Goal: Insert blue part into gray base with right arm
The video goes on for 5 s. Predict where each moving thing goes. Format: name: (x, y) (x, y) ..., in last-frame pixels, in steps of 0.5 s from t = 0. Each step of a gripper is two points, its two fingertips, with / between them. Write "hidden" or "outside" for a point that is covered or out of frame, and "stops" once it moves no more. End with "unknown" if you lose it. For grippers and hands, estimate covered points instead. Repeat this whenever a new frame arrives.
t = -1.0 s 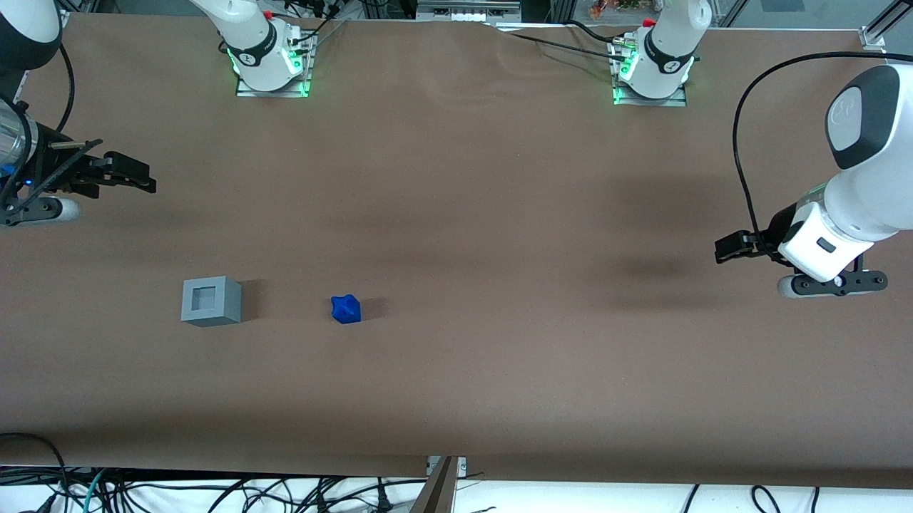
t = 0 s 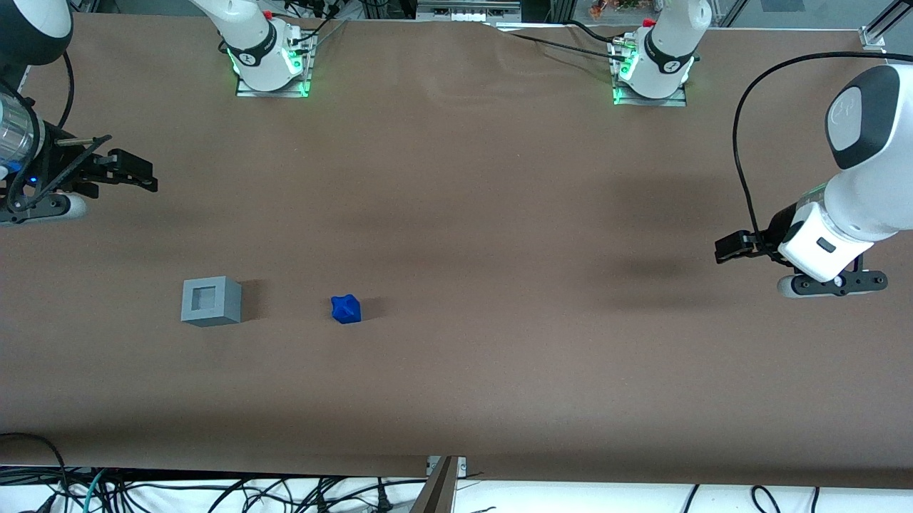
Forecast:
blue part: (345, 308) (345, 308) (345, 308) (345, 308) (345, 308) (345, 308) (345, 308) (345, 308) (345, 308) (341, 308) (289, 312)
gripper: (100, 193)/(153, 187) (100, 193)/(153, 186) (100, 193)/(153, 187) (100, 193)/(153, 187) (100, 194)/(153, 187) (156, 238)/(205, 233) (293, 280)/(336, 278) (324, 297)/(363, 295) (330, 304)/(364, 302) (335, 312)/(356, 310) (270, 314)/(293, 311)

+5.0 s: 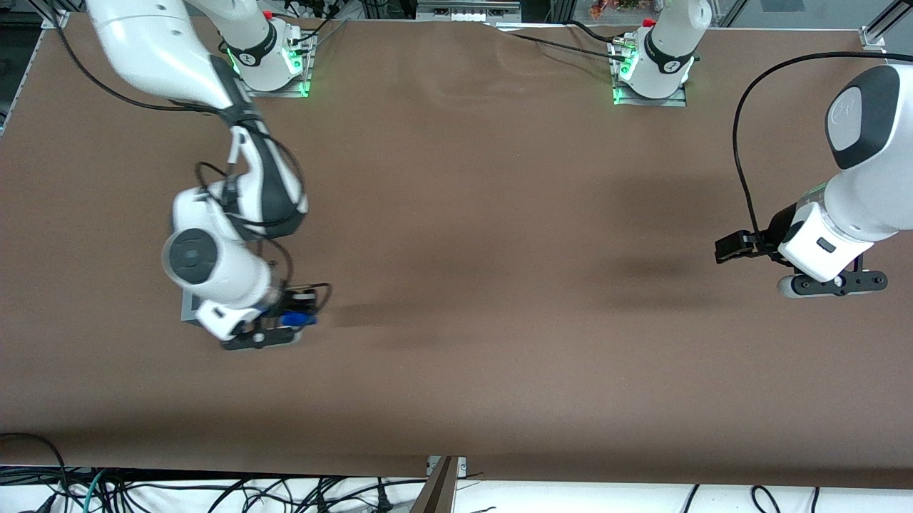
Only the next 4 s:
blue part: (297, 313) (189, 300) (188, 292) (191, 290) (195, 292) stops
gripper: (281, 314)/(304, 311) (170, 303)/(194, 299) (173, 289)/(196, 286) (174, 292)/(197, 289) (177, 293)/(200, 291) (182, 295)/(204, 293) (187, 297)/(209, 295) (180, 300)/(214, 297) (151, 284)/(195, 280)

